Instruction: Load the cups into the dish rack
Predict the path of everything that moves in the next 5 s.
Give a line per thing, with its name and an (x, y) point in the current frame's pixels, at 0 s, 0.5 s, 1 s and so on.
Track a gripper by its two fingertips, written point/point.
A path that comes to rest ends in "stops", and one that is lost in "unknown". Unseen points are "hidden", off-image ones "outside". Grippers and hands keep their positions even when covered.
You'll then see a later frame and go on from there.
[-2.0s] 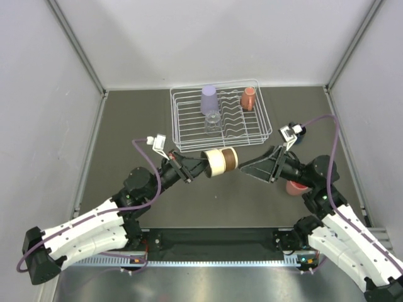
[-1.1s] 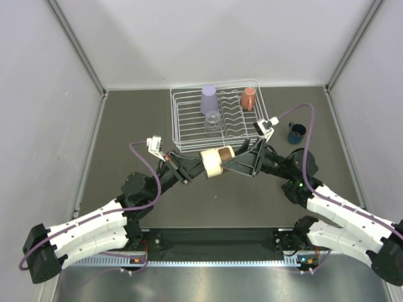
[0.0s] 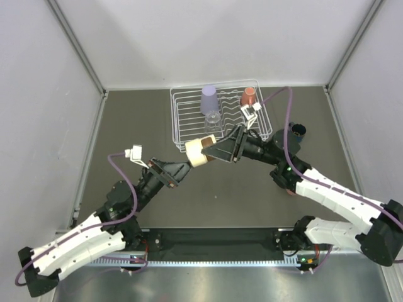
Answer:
cream cup with brown band: (201, 150) (188, 106) hidden hidden hidden hidden hidden hidden hidden (187, 111) (187, 111)
robot's left gripper: (190, 161)/(194, 160) (160, 162)/(171, 156) (153, 167)/(168, 161) (148, 166)/(164, 161) (148, 166)/(164, 162) (148, 168)/(164, 163) (147, 169)/(163, 164) (147, 169)/(163, 164) (149, 169)/(164, 164) (157, 174)/(173, 169) (172, 179)/(189, 176)
robot's right gripper: (202, 150)/(203, 148) (184, 107)/(198, 104) (171, 93)/(187, 88) (175, 103)/(188, 97) (179, 109)/(192, 104) (181, 111)/(194, 107) (180, 111)/(193, 107) (178, 111)/(195, 105) (177, 110)/(194, 104) (194, 101)/(217, 95) (278, 142)/(298, 146)

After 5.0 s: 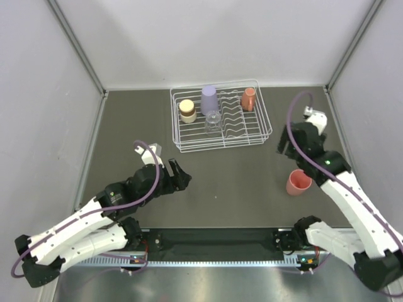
pink plastic cup: (298, 182) (298, 182) (289, 177) (274, 169) (239, 163) (223, 171) (216, 166) (214, 163) (208, 153) (194, 129) (187, 120)
robot's left gripper: (173, 180)/(190, 176) (180, 183)/(196, 180) (180, 184)/(195, 181) (183, 180)/(201, 179) (202, 171)/(209, 184) (210, 169)/(214, 184) (211, 168)/(214, 180) (209, 166)/(212, 177) (197, 150)/(211, 154) (173, 127)/(189, 123) (177, 122)/(192, 115)
robot's right gripper: (282, 144)/(302, 149) (287, 168)/(303, 175) (291, 176)/(291, 176) (268, 163)/(269, 163) (240, 164)/(240, 164) (226, 172)/(226, 172) (221, 167)/(221, 167) (220, 168)/(220, 168) (226, 159)/(238, 156) (254, 163)/(276, 164) (258, 166)/(280, 166)

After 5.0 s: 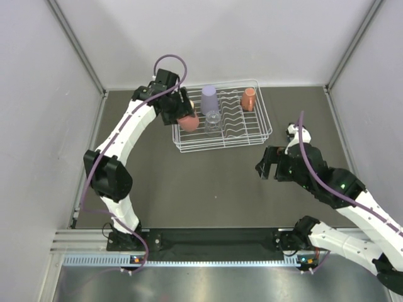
pink plastic cup: (187, 120) (186, 125) (188, 130) stops
robot's left gripper: (177, 122)/(192, 115) (178, 128)/(192, 120) (179, 133)/(193, 126) (180, 133)/(194, 127) (179, 132)/(193, 127) (178, 132)/(196, 125) (176, 131)/(194, 124) (176, 127)/(194, 120) (174, 118)/(193, 110) (175, 145)/(192, 142) (182, 171)/(194, 169)
robot's right gripper: (258, 166)/(280, 166) (260, 167)/(282, 167) (259, 169)/(282, 169) (257, 171)/(280, 171) (257, 171)/(280, 171) (257, 171)/(280, 171) (257, 172)/(279, 171) (257, 172)/(279, 172) (257, 172)/(279, 172) (269, 158)/(293, 162) (296, 136)/(314, 145)

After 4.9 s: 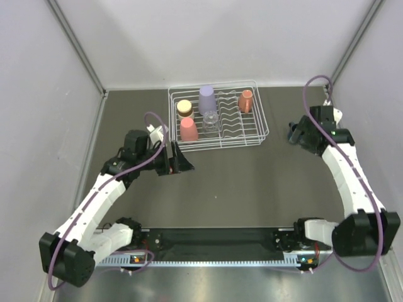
dark blue mug: (297, 133) (297, 133) (295, 134) (290, 136) (264, 154) (232, 187) (228, 195) stops
robot's left gripper: (181, 170)/(194, 167) (186, 179)/(196, 177) (190, 181)/(199, 179) (188, 178)/(198, 177) (191, 181)/(201, 179) (202, 197)/(212, 194) (200, 195)/(209, 192) (206, 191)/(215, 190) (208, 176)/(218, 182) (225, 180)/(228, 190) (229, 186)/(230, 193)
robot's right gripper: (296, 142)/(316, 152) (299, 129)/(313, 139) (298, 132)/(306, 138) (300, 138)/(300, 138) (278, 152)/(278, 152) (242, 181)/(242, 181) (231, 189)/(235, 187) (231, 183)/(248, 180) (256, 186)/(275, 184) (265, 193)/(284, 190) (273, 194)/(292, 192)

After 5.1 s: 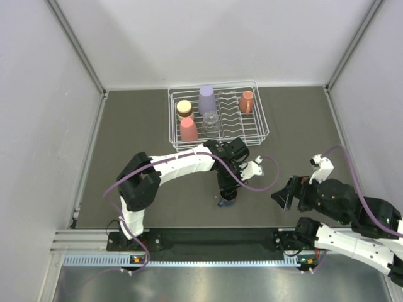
dark blue mug: (227, 196) (227, 182) (225, 167) (208, 153) (190, 153) (186, 153) (191, 153) (192, 154) (192, 155) (193, 155) (195, 154)
robot's left gripper: (229, 187)/(229, 193) (228, 190)/(228, 192) (223, 160)/(224, 161) (204, 138)/(206, 139) (186, 142)/(188, 143) (180, 146)/(182, 147) (187, 145)/(188, 146) (189, 147)/(190, 149) stops
robot's right gripper: (273, 194)/(292, 192) (272, 193)/(291, 192) (266, 191)/(287, 190) (241, 186)/(261, 183) (208, 188)/(216, 183) (199, 182)/(197, 178) (193, 180)/(191, 177) (193, 174)/(190, 173) (190, 172)/(189, 172) (187, 170)/(186, 170) (186, 171)/(187, 171)

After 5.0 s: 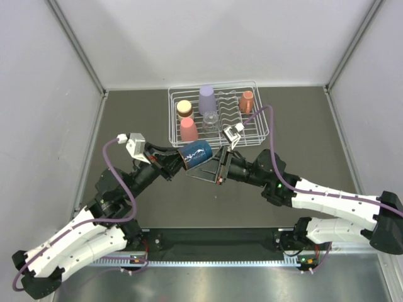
dark blue mug: (195, 154) (197, 150) (215, 132) (236, 119) (249, 116) (250, 119) (251, 121) (251, 124) stops
robot's left gripper: (190, 149)/(191, 150) (186, 147)/(191, 151) (152, 150)/(170, 149) (151, 155)/(168, 152) (164, 159)/(180, 157) (165, 159)/(182, 157) (167, 159)/(183, 157) (167, 159)/(184, 158) (169, 160)/(186, 157) (171, 160)/(188, 158) (172, 161)/(189, 159)
robot's right gripper: (186, 171)/(187, 171) (187, 170)/(188, 170) (206, 149)/(207, 149) (231, 128)/(233, 128) (249, 124)/(251, 124) (250, 127)/(252, 127) (251, 131)/(253, 130) (251, 133)/(252, 133) (250, 135)/(252, 135) (247, 137)/(255, 136) (247, 126)/(256, 126)

